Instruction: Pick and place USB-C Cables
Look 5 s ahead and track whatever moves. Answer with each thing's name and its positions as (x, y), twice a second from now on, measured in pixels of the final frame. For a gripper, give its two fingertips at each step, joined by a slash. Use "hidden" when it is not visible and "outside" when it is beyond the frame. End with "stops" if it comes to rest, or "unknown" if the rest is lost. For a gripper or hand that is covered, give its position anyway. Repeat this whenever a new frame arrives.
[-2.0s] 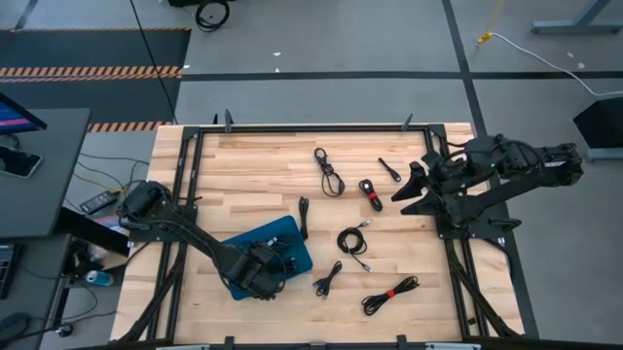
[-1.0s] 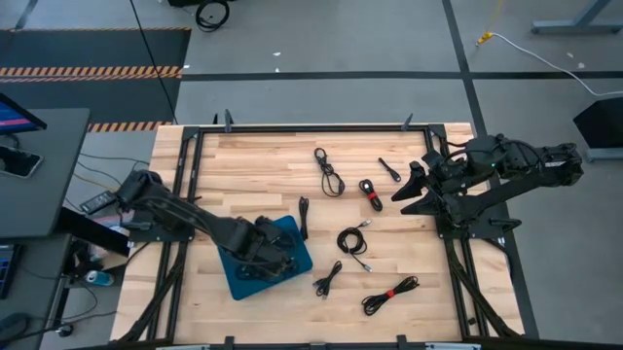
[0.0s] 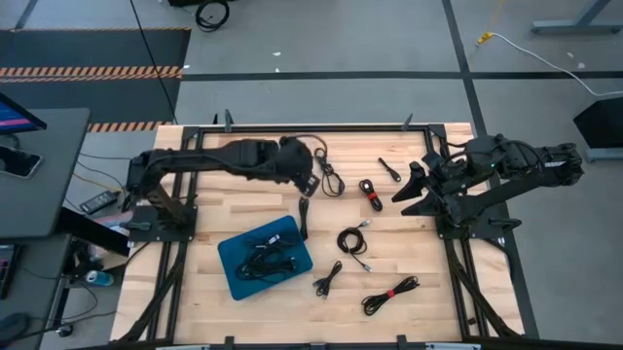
robot's left gripper: (298, 167)/(310, 175) (296, 168)/(308, 175) (302, 198)/(312, 205) (296, 203)/(306, 209) (301, 204)/(310, 210) (299, 207)/(307, 213) (309, 209)/(310, 209) (332, 195)/(332, 196) (296, 231)/(296, 232) (261, 257)/(261, 258) (261, 262)/(261, 263)

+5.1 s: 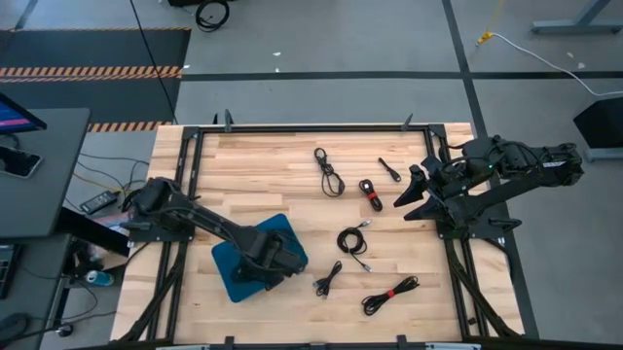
robot's left gripper: (258, 261)/(259, 261) (261, 249)/(261, 250) (263, 251)/(264, 252) (269, 239)/(275, 248) (279, 171)/(290, 179) (278, 159)/(289, 167) (274, 161)/(285, 169) (275, 164)/(285, 173) stops
robot's right gripper: (405, 219)/(395, 206) (405, 219)/(395, 206) (404, 217)/(394, 204) (404, 217)/(394, 204) (384, 219)/(377, 204) (381, 246)/(378, 232) (392, 277)/(391, 262) (399, 291)/(397, 272) (402, 294)/(397, 276) (405, 301)/(402, 283) (407, 308)/(404, 290)

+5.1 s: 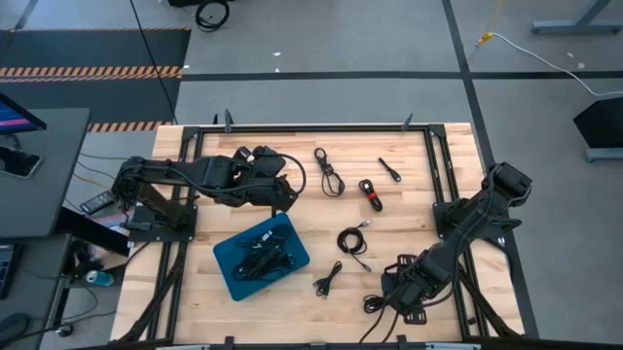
long black cable bundle with red strap: (391, 297) (391, 297) (391, 297) (392, 289) (371, 279) (338, 250) (327, 242) (346, 239) (383, 225) (394, 219) (393, 217)
robot's left gripper: (276, 166)/(286, 175) (277, 168)/(287, 177) (277, 168)/(287, 177) (277, 168)/(287, 177) (276, 168)/(287, 177) (274, 166)/(284, 176) (264, 162)/(275, 171) (260, 164)/(270, 172) (260, 211)/(260, 212) (270, 227)/(270, 227) (289, 218)/(289, 218)
robot's right gripper: (405, 308)/(403, 290) (407, 303)/(405, 286) (405, 303)/(403, 287) (404, 296)/(404, 294) (383, 283)/(383, 282) (346, 250)/(346, 249) (334, 251)/(334, 250) (361, 233)/(360, 231) (392, 215)/(391, 212) (387, 218)/(386, 216) (386, 216)/(385, 214)

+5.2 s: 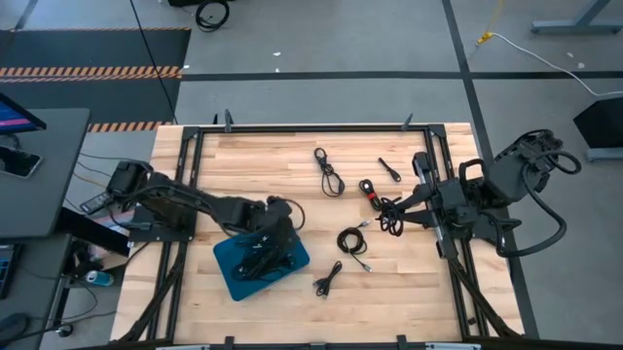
blue plastic tray: (261, 257) (261, 257) (261, 257) (261, 257) (261, 257) (279, 245) (294, 236) stops
slim folded black cable: (264, 262) hidden (264, 262) (264, 262) (264, 262) (282, 250) (296, 242) (297, 241) (297, 241) hidden hidden
long black cable bundle with red strap: (393, 216) (392, 214) (391, 216) (390, 217) (390, 217) (389, 217) (380, 217) (352, 220) (318, 236) (304, 246) (300, 232)
robot's left gripper: (289, 228)/(289, 228) (276, 253)/(276, 253) (230, 254)/(230, 254) (199, 283)/(199, 283) (216, 280)/(216, 280) (242, 259)/(242, 259) (252, 246)/(252, 246) (249, 210)/(249, 210) (257, 187)/(257, 187) stops
robot's right gripper: (386, 216)/(385, 214) (385, 215)/(385, 213) (385, 215)/(385, 213) (385, 216)/(384, 214) (385, 216)/(384, 214) (385, 216)/(384, 214) (385, 217)/(384, 215) (355, 225)/(355, 223) (326, 239)/(326, 238) (313, 254)/(312, 253) (305, 228)/(305, 227)

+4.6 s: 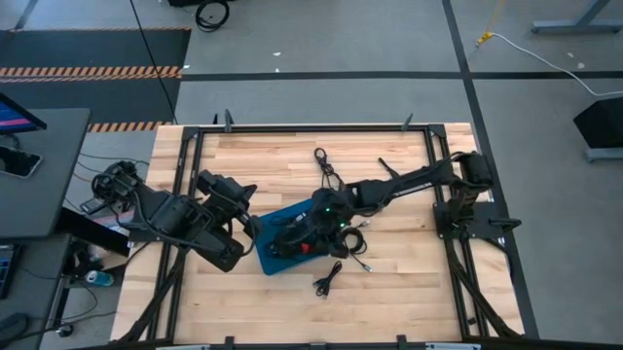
long black cable bundle with red strap: (302, 248) (300, 228) (303, 232) (301, 240) stops
robot's right gripper: (311, 250)/(310, 249) (308, 227)/(308, 226) (316, 229)/(316, 228) (312, 235)/(311, 228) (329, 203)/(328, 195) (373, 176)/(377, 168) (381, 195)/(386, 190) (379, 208)/(386, 201) (369, 201)/(378, 192) (366, 208)/(375, 199) (366, 207)/(367, 206)

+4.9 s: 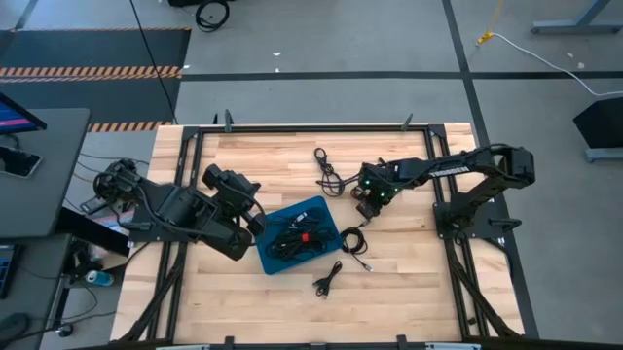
short black cable bundle with red strap: (368, 196) (347, 208) (327, 219) (317, 235) (310, 238) (307, 236) (308, 238) (310, 239) (310, 238) (311, 240) (311, 244)
robot's right gripper: (367, 207)/(368, 206) (348, 196)/(349, 195) (326, 208)/(326, 206) (324, 245)/(324, 243) (310, 241)/(310, 239) (320, 236)/(319, 234) (321, 236)/(320, 234) (315, 245)/(314, 244) (314, 241)/(313, 239) (315, 243)/(315, 241) (316, 246)/(314, 239)

